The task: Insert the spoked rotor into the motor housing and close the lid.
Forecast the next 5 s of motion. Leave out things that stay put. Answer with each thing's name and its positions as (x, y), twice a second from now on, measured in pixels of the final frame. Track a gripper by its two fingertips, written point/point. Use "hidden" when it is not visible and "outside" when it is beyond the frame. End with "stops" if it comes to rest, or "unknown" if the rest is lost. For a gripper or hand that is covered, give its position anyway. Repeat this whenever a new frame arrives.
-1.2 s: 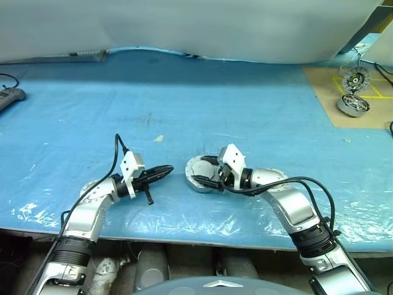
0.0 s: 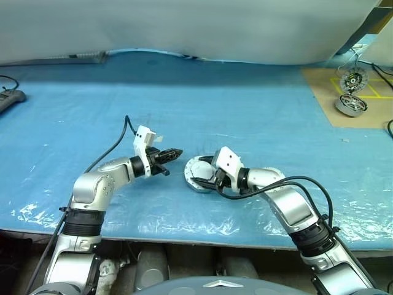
round silver motor housing: (201, 174) (200, 174) (202, 176) (205, 176) (207, 176) (206, 177) (204, 179) (204, 168) (202, 140) (194, 142) (188, 142)
left gripper: (182, 151)/(182, 152) (190, 165)/(189, 167) (192, 166)/(191, 168) (194, 166)/(193, 168) (196, 166)/(196, 168) (197, 165)/(196, 168) (195, 165)/(195, 167) (193, 146)/(192, 151) (181, 129)/(180, 143) (187, 131)/(184, 147) (192, 131)/(185, 148)
right gripper: (190, 178)/(199, 159) (190, 178)/(198, 159) (188, 181)/(200, 156) (200, 172)/(208, 163) (212, 165)/(216, 171) (215, 173)/(219, 184) (213, 183)/(216, 190) (213, 172)/(216, 180) (209, 146)/(211, 154) (202, 148)/(205, 155) (196, 148)/(200, 155)

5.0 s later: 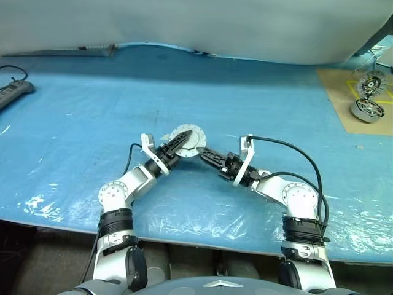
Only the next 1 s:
round silver motor housing: (188, 142) (182, 130) (183, 123)
left gripper: (192, 131)/(185, 148) (187, 120)/(184, 134) (191, 114)/(186, 127)
right gripper: (196, 148)/(200, 155) (212, 149)/(231, 143) (219, 162)/(240, 153)

